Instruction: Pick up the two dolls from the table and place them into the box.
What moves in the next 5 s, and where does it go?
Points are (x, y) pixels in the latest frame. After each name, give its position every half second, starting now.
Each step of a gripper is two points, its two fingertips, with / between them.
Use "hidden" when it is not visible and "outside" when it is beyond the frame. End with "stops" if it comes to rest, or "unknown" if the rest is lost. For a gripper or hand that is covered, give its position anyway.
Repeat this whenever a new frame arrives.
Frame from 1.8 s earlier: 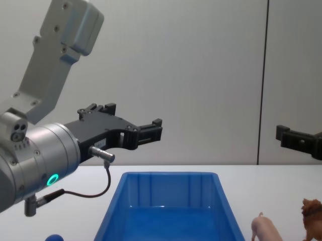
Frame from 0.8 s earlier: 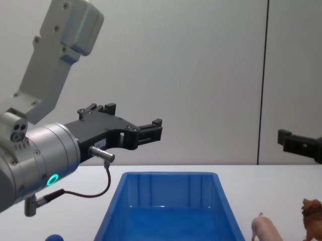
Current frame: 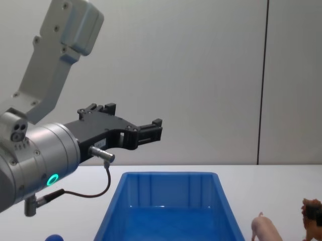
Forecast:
brown toy lion: (314, 221) (314, 221) (311, 217) (308, 211) (283, 174) (239, 157) (183, 216) (165, 228) stops
right gripper: (308, 211)/(321, 199) (307, 240)/(321, 231) (312, 236)/(321, 227) (315, 228)/(321, 221) (287, 188)/(304, 180) (246, 157)/(268, 149) (200, 166)/(220, 156) (193, 170)/(224, 157) (224, 188)/(258, 174) (251, 212)/(285, 197) (255, 223)/(285, 211)

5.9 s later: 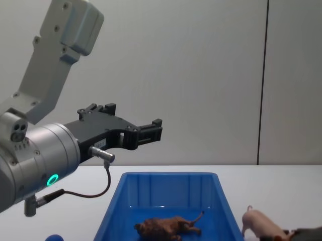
pink toy pig: (264, 226) (263, 181) (232, 140) (217, 165) (202, 190) (190, 210) stops
left gripper: (112, 108)/(158, 125) (112, 108)/(158, 125) (112, 108)/(158, 125) (112, 108)/(158, 125) (112, 108)/(158, 125) (111, 108)/(158, 125) (85, 117)/(133, 135) (40, 145)/(90, 164) (24, 178)/(74, 197) (30, 208)/(77, 227) (36, 232)/(82, 240)
right gripper: (263, 240)/(284, 235) (261, 194)/(283, 187) (230, 153)/(252, 146) (227, 158)/(252, 147) (223, 163)/(252, 148) (225, 166)/(256, 148) (241, 165)/(272, 146) (247, 164)/(278, 144) stops

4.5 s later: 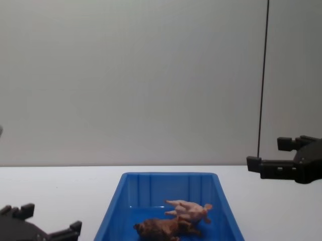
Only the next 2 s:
blue toy figure: hidden (54, 240) (54, 240) (52, 234) (80, 179)
left gripper: (30, 208)/(77, 227) (36, 232)/(82, 240) (42, 240)/(71, 240) (40, 235)/(69, 240) (70, 179)/(96, 187)

